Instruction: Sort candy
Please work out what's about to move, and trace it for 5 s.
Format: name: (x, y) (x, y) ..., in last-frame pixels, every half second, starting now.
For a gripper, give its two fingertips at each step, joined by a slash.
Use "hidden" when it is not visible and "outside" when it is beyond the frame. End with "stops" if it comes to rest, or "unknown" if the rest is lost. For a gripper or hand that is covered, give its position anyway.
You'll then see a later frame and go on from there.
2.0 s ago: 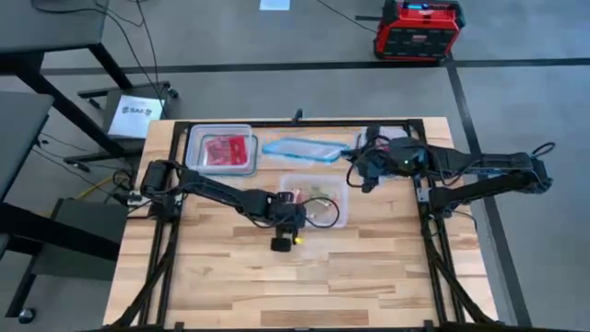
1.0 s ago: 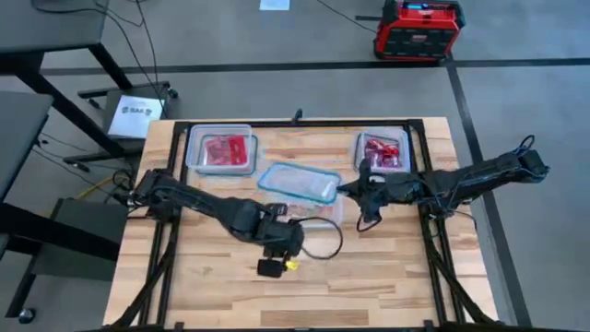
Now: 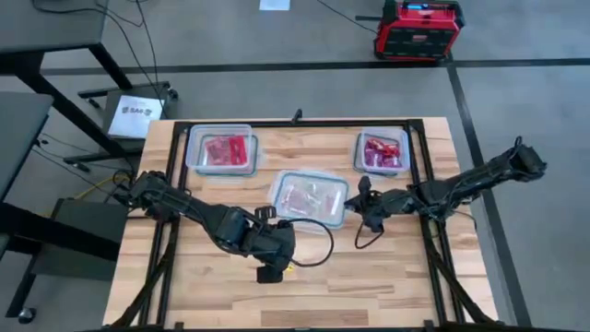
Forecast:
clear lid with blue rim: (311, 197) (308, 197) (309, 197) (303, 200) (302, 201) (302, 201) (302, 200) (300, 197) (298, 194) (297, 191) (302, 194)
clear container of mixed candy: (309, 202) (308, 201) (309, 201) (303, 203) (302, 204) (302, 204) (302, 203) (300, 200) (298, 197) (297, 195) (302, 197)
left gripper: (277, 215)/(278, 230) (277, 210)/(284, 224) (273, 205)/(283, 220) (265, 202)/(276, 217) (256, 196)/(268, 213) (246, 205)/(256, 221) (262, 211)/(270, 225) (260, 210)/(267, 224) (257, 208)/(264, 222) (259, 203)/(264, 217) (278, 187)/(282, 201)
right gripper: (345, 203)/(345, 206) (340, 191)/(342, 204) (348, 189)/(351, 205) (351, 193)/(352, 209) (352, 208)/(350, 223) (345, 222)/(343, 238) (340, 221)/(335, 237) (337, 219)/(333, 235) (334, 217)/(331, 234) (329, 212)/(326, 229) (317, 196)/(315, 213)

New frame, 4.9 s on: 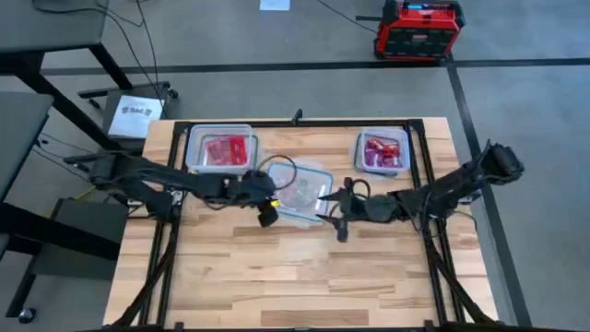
clear lid with blue rim: (299, 192) (316, 202) (316, 202) (317, 202) (319, 202) (319, 203) (303, 207) (288, 211) stops
clear container of mixed candy: (299, 195) (316, 205) (316, 205) (317, 205) (319, 205) (319, 206) (303, 210) (288, 214) stops
left gripper: (274, 184)/(278, 198) (293, 196)/(298, 211) (271, 201)/(280, 216) (277, 201)/(285, 215) (282, 200)/(289, 214) (284, 196)/(289, 211) (288, 197)/(293, 211) (292, 198)/(296, 210) (307, 201)/(310, 210) stops
right gripper: (318, 198)/(315, 215) (314, 186)/(312, 204) (301, 195)/(300, 211) (293, 197)/(293, 214) (289, 198)/(290, 216) (297, 197)/(300, 214) (319, 192)/(320, 207) (340, 186)/(341, 201) (327, 192)/(327, 206) (323, 197)/(323, 212) (321, 202)/(321, 217)

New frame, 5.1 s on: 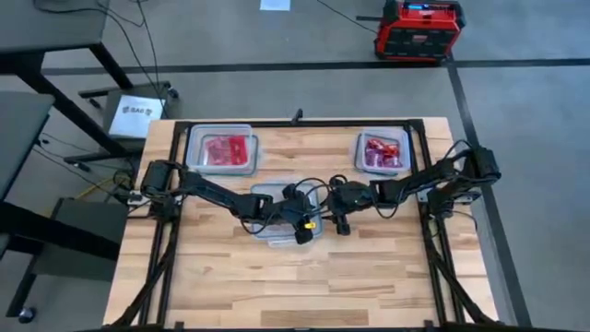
clear lid with blue rim: (286, 211) (284, 213) (283, 213) (299, 205) (311, 199) (321, 206) (337, 203) (336, 204) (333, 208) (337, 211) (338, 214)
clear container of mixed candy: (286, 214) (284, 216) (283, 216) (299, 207) (311, 201) (321, 209) (337, 206) (336, 207) (333, 211) (337, 214) (338, 217)
left gripper: (311, 204)/(313, 213) (304, 199)/(307, 208) (278, 184)/(283, 195) (278, 189)/(283, 200) (282, 184)/(287, 195) (284, 194)/(289, 204) (295, 207)/(300, 218) (309, 201)/(312, 212) (314, 204)/(318, 215) (322, 201)/(325, 212) (325, 205)/(329, 215)
right gripper: (320, 203)/(321, 218) (323, 198)/(323, 212) (304, 209)/(304, 222) (313, 199)/(313, 213) (321, 198)/(322, 212) (323, 205)/(324, 218) (322, 196)/(322, 209) (315, 200)/(315, 214) (318, 201)/(319, 215) (344, 193)/(344, 206) (364, 193)/(363, 206)

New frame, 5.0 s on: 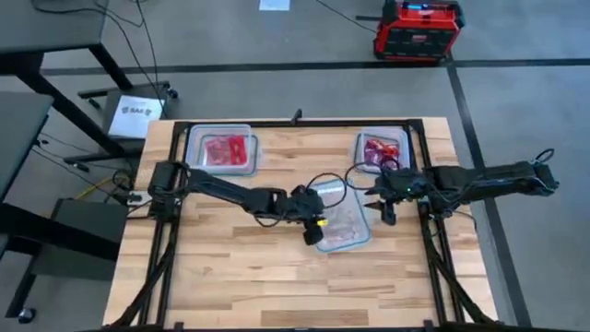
clear lid with blue rim: (338, 214) (312, 220) (315, 219) (315, 219) (309, 221) (309, 221) (326, 172) (326, 171) (327, 170) (324, 170) (323, 172)
clear container of mixed candy: (338, 217) (312, 222) (315, 220) (315, 221) (309, 223) (309, 223) (326, 175) (326, 174) (327, 172) (324, 172) (323, 174)
clear container of red candy: (219, 148) (219, 148) (219, 148) (219, 148) (219, 148) (219, 148) (219, 148) (219, 148) (219, 148) (216, 149) (220, 162)
left gripper: (325, 205)/(329, 215) (311, 206)/(314, 216) (332, 214)/(335, 222) (331, 215)/(334, 224) (321, 207)/(324, 216) (282, 196)/(286, 207) (261, 188)/(267, 201) (252, 158)/(255, 174) (249, 151)/(251, 160) (244, 152)/(245, 157) (250, 165)/(251, 170)
right gripper: (364, 193)/(363, 206) (354, 195)/(353, 207) (343, 210)/(343, 224) (342, 212)/(343, 226) (342, 206)/(343, 219) (314, 209)/(315, 223) (331, 153)/(329, 165) (326, 175)/(325, 188) (322, 188)/(322, 201) (319, 197)/(320, 210) (330, 179)/(329, 192)

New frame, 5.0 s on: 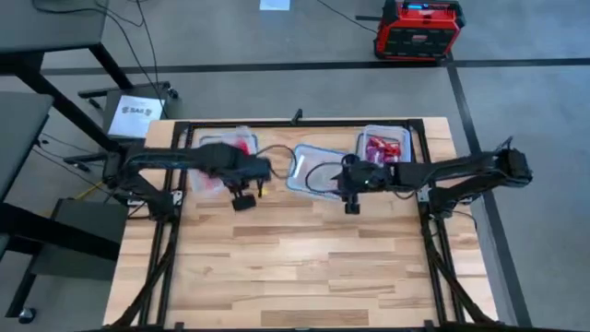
clear container of red candy: (220, 162) (246, 215) stops
clear lid with teal rim: (228, 155) (228, 155) (228, 155) (228, 155) (228, 155) (227, 155) (229, 155) (246, 145) (270, 154) (270, 152) (252, 155)
left gripper: (250, 165)/(251, 170) (275, 216)/(277, 221) (273, 194)/(276, 209) (266, 145)/(275, 162) (261, 153)/(272, 170) (258, 156)/(269, 173) (259, 154)/(270, 170) (269, 146)/(276, 159) (261, 148)/(264, 155) (256, 148)/(260, 156) (242, 142)/(249, 151)
right gripper: (330, 179)/(329, 192) (329, 168)/(328, 182) (329, 170)/(328, 184) (329, 176)/(328, 189) (321, 180)/(320, 193) (323, 180)/(321, 193) (323, 178)/(321, 191) (326, 171)/(325, 185) (334, 164)/(332, 178) (335, 166)/(333, 180) (325, 170)/(324, 184)

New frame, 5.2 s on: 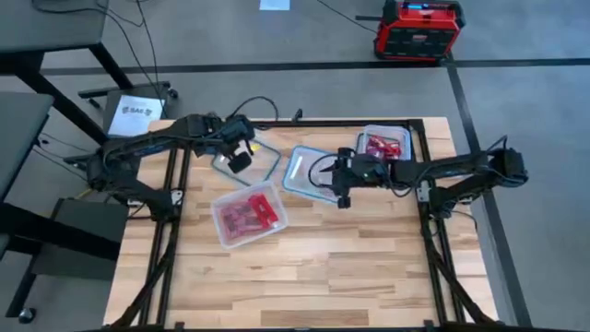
clear container of red candy: (249, 215) (249, 215) (249, 215) (249, 215) (249, 216) (249, 223) (247, 227) (248, 228) (255, 232) (262, 236) (265, 238)
clear lid with teal rim: (246, 160) (246, 160) (249, 159) (253, 158) (256, 157) (255, 158) (241, 160) (217, 172) stops
left gripper: (231, 138)/(241, 148) (224, 133)/(235, 141) (224, 135)/(234, 141) (226, 139)/(233, 143) (228, 141)/(232, 144) (227, 138)/(231, 141) (217, 139)/(222, 144) (207, 145)/(216, 156) (217, 164)/(224, 176) (226, 183)/(231, 196) (231, 195)/(236, 207)
right gripper: (320, 171)/(319, 184) (321, 171)/(320, 184) (323, 172)/(322, 186) (324, 174)/(323, 188) (325, 176)/(324, 189) (324, 172)/(323, 186) (316, 158)/(315, 172) (314, 155)/(312, 169) (315, 165)/(316, 180) (317, 175)/(319, 191) (318, 181)/(321, 197)

